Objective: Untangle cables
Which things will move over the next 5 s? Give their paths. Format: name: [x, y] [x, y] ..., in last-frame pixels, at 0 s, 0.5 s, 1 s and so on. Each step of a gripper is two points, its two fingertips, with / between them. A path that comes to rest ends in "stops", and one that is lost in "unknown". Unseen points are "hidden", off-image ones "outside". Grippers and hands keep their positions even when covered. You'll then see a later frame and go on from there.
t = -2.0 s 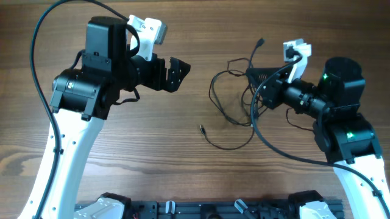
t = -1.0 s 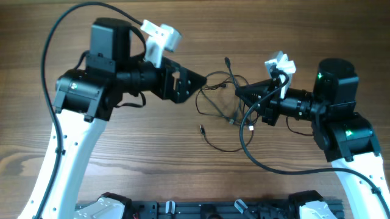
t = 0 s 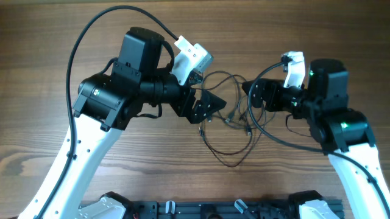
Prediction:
thick black USB cable: [232, 102] [234, 102] [235, 102] [235, 102] [235, 102] [235, 102] [235, 101] [234, 100] [234, 99] [233, 99] [259, 95]
long black USB cable: [236, 122] [238, 120] [238, 119] [238, 119] [238, 119] [238, 119] [238, 118] [238, 116] [238, 115] [238, 114] [253, 118]
thin black cable: [230, 128] [230, 128] [230, 128] [230, 128] [230, 128] [230, 128] [230, 127] [230, 126] [230, 125] [230, 125] [244, 129]
robot's right gripper: [244, 86]/[265, 87] [240, 95]/[262, 100] [247, 102]/[271, 108] [251, 109]/[276, 116] [242, 113]/[264, 123] [239, 115]/[252, 126] [243, 115]/[247, 119] [242, 109]/[246, 112] [243, 100]/[247, 103] [242, 102]/[245, 104] [242, 91]/[243, 91]

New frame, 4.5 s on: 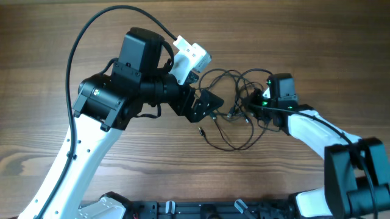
thick black USB cable: [233, 99] [259, 95] [284, 91] [298, 85] [299, 75] [314, 63] [331, 63] [347, 64] [370, 79] [378, 101] [381, 128]
long black USB cable: [238, 114] [253, 118] [268, 122] [272, 124] [264, 122] [261, 122] [258, 128] [256, 134] stops
thin black cable: [230, 125] [244, 129] [258, 134] [261, 134] [251, 130] [249, 132] [247, 138] [244, 145] stops
robot's left gripper: [199, 79]/[222, 103] [199, 80]/[222, 103] [199, 80]/[222, 103] [200, 81]/[223, 103] [207, 85]/[229, 109] [210, 87]/[233, 112] [198, 83]/[226, 102] [194, 84]/[223, 102] stops
robot's right gripper: [242, 102]/[245, 104] [242, 91]/[243, 91] [296, 58]/[296, 58] [307, 52]/[307, 52] [305, 51]/[305, 50] [358, 28]/[358, 28] outside outside outside outside outside

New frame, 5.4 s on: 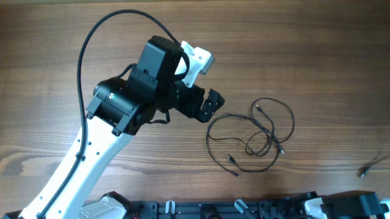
thick black USB cable: [384, 158] [384, 146] [385, 144] [385, 146] [385, 146] [385, 146] [385, 146] [385, 146] [385, 146] [385, 146] [384, 151]
robot's right gripper: outside outside outside outside outside outside outside outside/[389, 133] [375, 92]/[372, 103] [351, 80]/[352, 102] [276, 81]/[291, 88]

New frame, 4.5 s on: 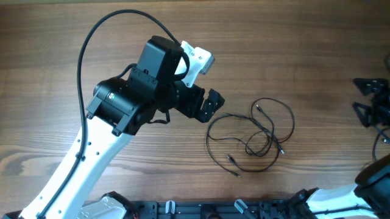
thick black USB cable: [385, 146] [384, 151] [383, 156] [381, 161] [381, 161] [381, 161] [381, 161] hidden [381, 161] stops
long black USB cable: [256, 134] [256, 134] [256, 134] [256, 134] [256, 134] [255, 134] [254, 133] [267, 103] [295, 79] [320, 81] [344, 82]
thin black cable: [244, 145] [244, 145] [244, 145] [244, 145] [244, 145] [243, 145] [241, 145] [250, 124] [262, 127] [270, 130] [278, 133]
robot's right gripper: [351, 80]/[352, 102] [276, 81]/[291, 88] [244, 103]/[263, 102] [236, 108]/[253, 103] [239, 115]/[254, 111] [241, 125]/[250, 124] [248, 124]/[248, 124] [291, 35]/[291, 35] outside outside outside

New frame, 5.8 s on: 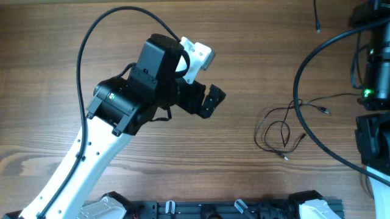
long black USB cable: [339, 74] [323, 64] [323, 66] [321, 68] [326, 70] [324, 71] [316, 79] [308, 87] [294, 80] [281, 68] [276, 63]
thin black cable: [278, 133] [278, 133] [278, 133] [278, 133] [278, 133] [277, 132] [274, 132] [271, 131] [269, 131] [261, 130] [260, 130]
robot's left gripper: [194, 78]/[224, 96] [205, 74]/[232, 91] [247, 86]/[261, 109] [292, 94]/[303, 125] [321, 87]/[330, 121] [341, 97]/[347, 113] [330, 83]/[330, 83] [317, 69]/[317, 69] [293, 43]/[293, 43] [283, 23]/[283, 23] [282, 12]/[282, 12]
robot's right gripper: outside outside outside outside outside outside outside [376, 24]/outside [327, 50]/[353, 57] [291, 68]/[310, 53] [268, 79]/[279, 53]

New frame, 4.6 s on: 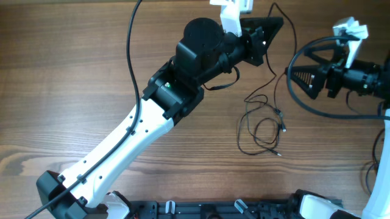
long black USB cable: [278, 66] [275, 62] [277, 68] [277, 67] [315, 71] [330, 65] [332, 64] [333, 61] [334, 43] [355, 72] [362, 82]
thin black cable: [260, 130] [260, 130] [259, 130] [260, 130] [264, 130] [269, 127] [271, 127] [266, 122] [243, 97] [238, 93] [239, 94]
robot's left gripper: [281, 21]/[281, 21] [287, 17]/[287, 17] [303, 32]/[303, 32] [272, 22]/[297, 26] [241, 49]/[271, 48] [221, 87]/[244, 110] [259, 89]/[269, 117] [271, 109]/[271, 110] [219, 76]/[219, 76] [218, 85]/[219, 85] [220, 87]/[220, 87]
robot's right gripper: [285, 71]/[303, 53] [268, 77]/[279, 50] [274, 56]/[277, 49] [291, 21]/[291, 21] outside outside outside outside outside outside outside

